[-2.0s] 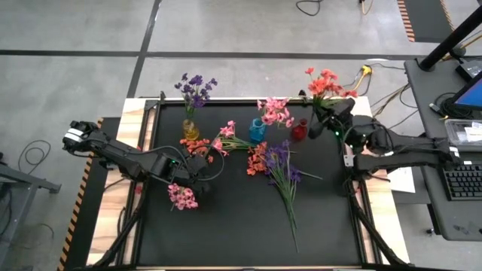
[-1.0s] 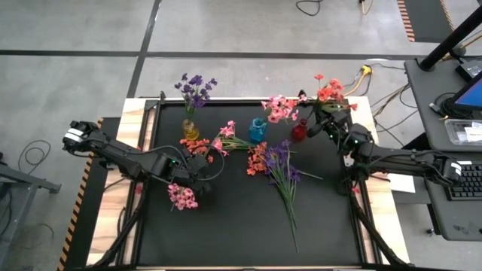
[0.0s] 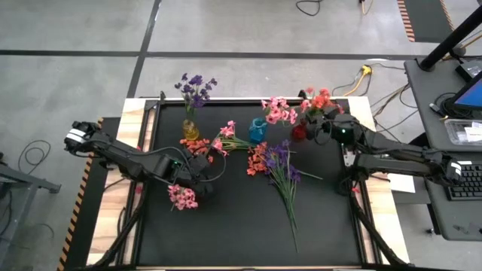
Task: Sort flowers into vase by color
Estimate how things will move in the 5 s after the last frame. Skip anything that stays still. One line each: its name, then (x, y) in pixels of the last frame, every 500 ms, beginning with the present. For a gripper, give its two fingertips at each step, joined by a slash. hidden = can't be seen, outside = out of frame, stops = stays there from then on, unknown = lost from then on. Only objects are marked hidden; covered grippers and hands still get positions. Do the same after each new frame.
pink flower bunch: (191, 181) (191, 181) (191, 182) (190, 183) (189, 184) (191, 197) (197, 207) (198, 210) (199, 213) (197, 214) (194, 215)
left gripper: (198, 174)/(194, 172) (198, 174)/(194, 172) (197, 174)/(194, 173) (196, 175)/(193, 174) (196, 176)/(193, 175) (196, 187)/(193, 186) (202, 196)/(199, 194) (203, 196)/(200, 195) (204, 196)/(201, 195) (204, 198)/(199, 195) (201, 201)/(193, 195)
right gripper: (308, 121)/(310, 115) (307, 126)/(309, 114) (306, 134)/(307, 119) (304, 147)/(306, 132) (303, 159)/(304, 145) (287, 175)/(288, 158) (262, 186)/(262, 170) (239, 194)/(237, 179) (216, 203)/(212, 188) (207, 206)/(203, 194) (207, 207)/(204, 199)

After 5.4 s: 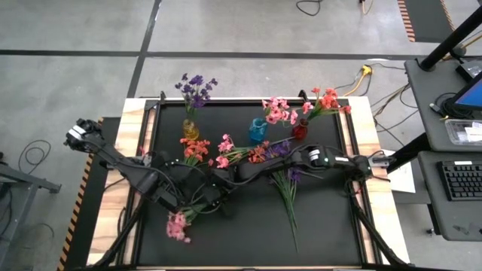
pink flower bunch: (191, 215) (207, 204) (214, 158) (219, 122) (215, 144) (220, 173) (210, 182) (207, 181) (205, 188) (207, 189) (213, 180)
left gripper: (200, 203)/(189, 195) (188, 196)/(180, 179) (190, 193)/(182, 175) (197, 193)/(189, 175) (207, 196)/(199, 178) (211, 184)/(210, 166) (214, 181)/(213, 167) (216, 178)/(216, 172) stops
right gripper: (206, 207)/(204, 203) (222, 195)/(220, 191) (230, 156)/(229, 152) (233, 133)/(234, 130) (231, 151)/(231, 147) (231, 177)/(231, 174) (224, 181)/(224, 177) (224, 182)/(224, 176) (224, 187)/(225, 177) (223, 187)/(226, 175) (226, 185)/(231, 170)

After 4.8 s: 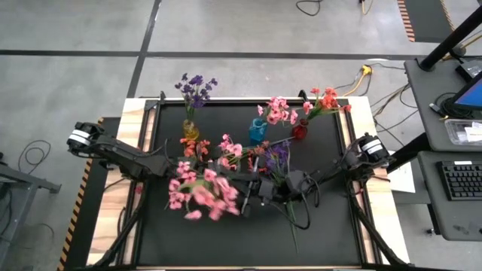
pink flower bunch: (210, 187) (218, 166) (217, 166) (218, 173) (229, 121) (231, 105) (233, 105) (236, 105) (239, 106) stops
left gripper: (218, 179)/(218, 175) (218, 177)/(218, 173) (218, 177)/(218, 173) (220, 181)/(221, 166) (212, 180)/(212, 161) (204, 174)/(202, 156) (197, 169)/(194, 152) (197, 169)/(194, 152) (197, 169)/(194, 152) (197, 169)/(193, 154) (196, 174)/(186, 161)
right gripper: (222, 187)/(227, 172) (233, 181)/(239, 166) (227, 172)/(233, 160) (227, 166)/(230, 162) (241, 131)/(242, 128) (245, 118)/(247, 114) (246, 118)/(248, 114) stops

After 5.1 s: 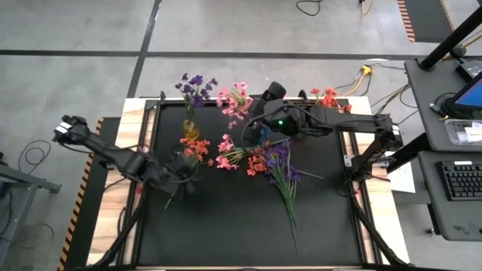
orange flower bunch: (189, 163) (189, 163) (189, 163) (194, 168) (200, 177) (211, 192) (224, 208) (238, 204) (242, 196) (250, 186) (263, 174)
left gripper: (196, 175)/(185, 163) (192, 178)/(178, 170) (186, 175)/(182, 172) (189, 177)/(186, 175) (191, 187)/(188, 185) (194, 204)/(192, 201) (208, 212)/(207, 208) (229, 197)/(229, 193) (236, 193)/(236, 189) (240, 188)/(239, 182) (236, 180)/(233, 171)
right gripper: (249, 119)/(251, 115) (249, 117)/(252, 113) (248, 117)/(250, 114) (248, 118)/(251, 113) (250, 124)/(255, 110) (263, 133)/(265, 117) (276, 148)/(277, 133) (287, 183)/(288, 167) (263, 190)/(263, 178) (254, 191)/(254, 182) (268, 182)/(269, 176)

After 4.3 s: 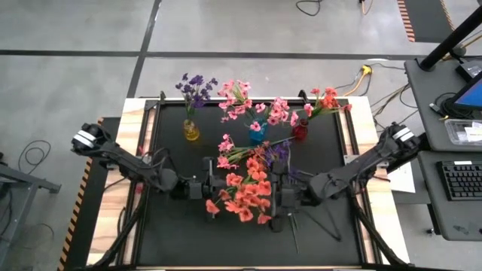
orange flower bunch: (244, 191) (258, 179) (272, 166) (291, 146) (313, 122) (322, 107) (318, 101) (317, 100) (313, 101) (312, 102) (311, 106)
left gripper: (241, 190)/(241, 187) (238, 183)/(235, 175) (234, 176)/(229, 164) (226, 169)/(222, 157) (216, 163)/(214, 153) (212, 159)/(211, 151) stops
right gripper: (249, 195)/(249, 185) (263, 186)/(263, 178) (277, 176)/(277, 171) (292, 161)/(293, 157) (308, 141)/(310, 137) (313, 128)/(314, 124) (311, 122)/(313, 118) (310, 120)/(312, 116) (306, 121)/(308, 117) stops

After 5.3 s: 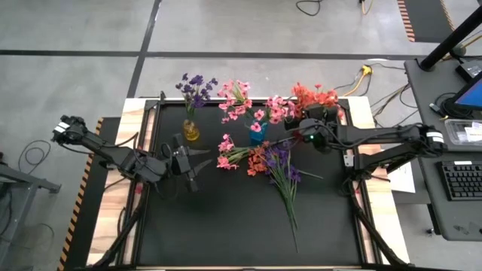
orange flower bunch: (307, 108) (304, 112) (302, 116) (303, 120) (304, 122) stops
purple flower bunch: (285, 183) (285, 183) (285, 183) (285, 183) (285, 183) (285, 183) (285, 183) (285, 183) (284, 184) (282, 179) (268, 196)
left gripper: (212, 159)/(212, 151) (212, 159)/(212, 151) (212, 159)/(212, 151) (212, 159)/(212, 151) (213, 160)/(212, 151) (214, 161)/(213, 152) (216, 169)/(214, 160) (213, 186)/(212, 177) (211, 200)/(211, 191) (216, 215)/(215, 205) (224, 224)/(223, 215)
right gripper: (304, 124)/(307, 118) (301, 126)/(306, 117) (302, 130)/(308, 118) (305, 137)/(311, 123) (305, 151)/(309, 137) (289, 174)/(297, 162) (277, 187)/(291, 181) (281, 186)/(289, 184) (283, 187)/(287, 184) (288, 186)/(291, 183) (288, 205)/(289, 202)

